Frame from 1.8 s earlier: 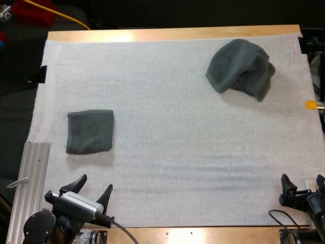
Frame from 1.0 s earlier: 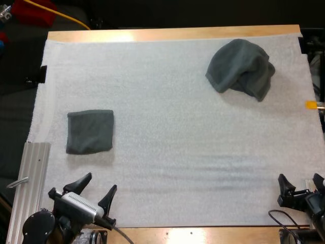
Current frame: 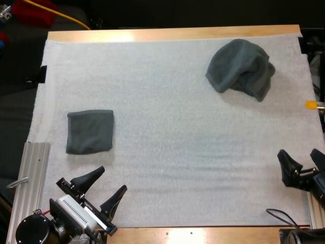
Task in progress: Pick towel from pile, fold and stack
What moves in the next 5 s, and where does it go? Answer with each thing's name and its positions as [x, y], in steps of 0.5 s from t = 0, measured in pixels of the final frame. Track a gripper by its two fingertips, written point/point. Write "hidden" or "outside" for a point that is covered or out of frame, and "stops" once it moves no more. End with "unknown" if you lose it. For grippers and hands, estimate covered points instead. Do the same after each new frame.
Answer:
robot's left gripper: [105, 172]/[124, 188] [105, 172]/[124, 189] [105, 172]/[124, 189] [105, 172]/[124, 189] [105, 172]/[124, 189] [107, 175]/[125, 190] [108, 176]/[126, 191] stops
robot's right gripper: [282, 155]/[318, 148] [270, 127]/[301, 120] [254, 111]/[278, 109] [229, 106]/[253, 109] [223, 101]/[246, 106] [217, 91]/[239, 97] [212, 80]/[233, 87] [223, 73]/[243, 83] [217, 75]/[234, 84] [219, 78]/[229, 83] [217, 83]/[217, 83]

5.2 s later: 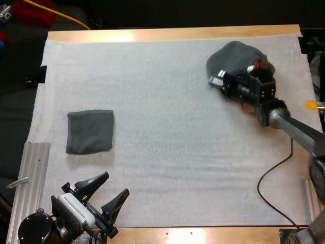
dark grey towel: [237, 68] [231, 80] [224, 94] [209, 116] [194, 139] [193, 147] [192, 152] stops
dark grey towel: [245, 73] [238, 75] [233, 77] [233, 80] [233, 83] stops
robot's left gripper: [109, 178]/[126, 192] [109, 178]/[126, 192] [109, 178]/[126, 192] [111, 179]/[127, 193] [111, 179]/[127, 193] [111, 178]/[127, 193] [111, 180]/[127, 194] [113, 181]/[128, 196] [117, 185]/[131, 201] stops
robot's right gripper: [214, 76]/[215, 76] [220, 58]/[221, 58] [211, 78]/[211, 78] [184, 115]/[184, 115] [175, 159]/[175, 158] [172, 174]/[174, 172] [156, 200]/[167, 182] [181, 188]/[198, 169] [207, 176]/[228, 158] [226, 171]/[250, 155] [226, 153]/[250, 138]

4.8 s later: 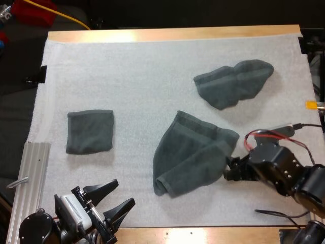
dark grey towel: [192, 153] [192, 153] [192, 153] [192, 153] [192, 153] [193, 154] [198, 153] [201, 151] [203, 147] [203, 144] [203, 144]
robot's left gripper: [118, 186]/[132, 202] [120, 187]/[132, 204] [121, 192]/[133, 206] stops
robot's right gripper: [229, 160]/[254, 145] [232, 145]/[255, 132] [237, 136]/[258, 125] [228, 138]/[245, 128] [223, 140]/[238, 129] [228, 142]/[235, 138] [238, 137]/[239, 137] [232, 134]/[232, 133] [232, 106]/[233, 105] [221, 106]/[222, 105] [220, 111]/[237, 87]

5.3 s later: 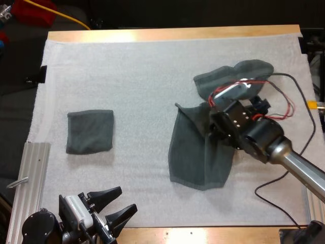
robot's left gripper: [122, 194]/[134, 208] [122, 194]/[134, 208] [122, 196]/[134, 210] [124, 203]/[135, 214] [125, 205]/[136, 217] stops
robot's right gripper: [226, 118]/[248, 93] [229, 144]/[256, 120] [230, 176]/[258, 154] [228, 191]/[256, 175] [216, 193]/[243, 183] [226, 200]/[249, 179] [220, 195]/[239, 178] [214, 182]/[230, 169] [219, 175]/[229, 167] [210, 170]/[212, 168] [211, 157]/[212, 155]

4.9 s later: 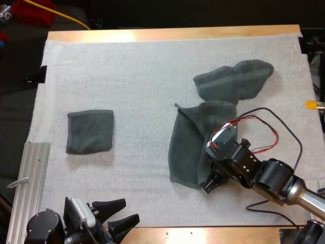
dark grey towel: [203, 143] [204, 144] [204, 144] [204, 144] [204, 144] [204, 144] [204, 144] [204, 144] [204, 144] [205, 145] [210, 146]
robot's right gripper: [209, 155]/[210, 153] [223, 173]/[228, 164] [222, 185]/[233, 169] [229, 198]/[243, 185] [221, 191]/[236, 181] [219, 188]/[234, 179] [218, 182]/[234, 174] [219, 173]/[229, 169] [224, 171]/[225, 171] [239, 173]/[240, 173] [254, 179]/[254, 179]

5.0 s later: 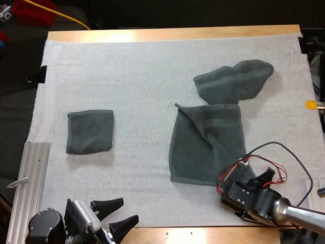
dark grey towel: [210, 146] [210, 146] [210, 146] [210, 146] [210, 146] [210, 146] [211, 146] [211, 146] [208, 145] [200, 144] [197, 155]
robot's left gripper: [124, 205]/[136, 218] [123, 204]/[137, 219] [131, 189]/[145, 208] [159, 178]/[169, 201] [176, 173]/[184, 196] [183, 171]/[190, 192] [178, 163]/[187, 182] [183, 172]/[185, 175] [180, 168]/[180, 168] [170, 150]/[170, 150] [157, 154]/[157, 154]
robot's right gripper: [254, 179]/[254, 179] [256, 180]/[256, 180] [255, 181]/[255, 181] [255, 181]/[255, 181] [255, 181]/[255, 181] [255, 181]/[255, 181] [254, 183]/[254, 182] [254, 183]/[254, 183] [250, 179]/[250, 179] [242, 149]/[242, 149] [243, 146]/[243, 145]

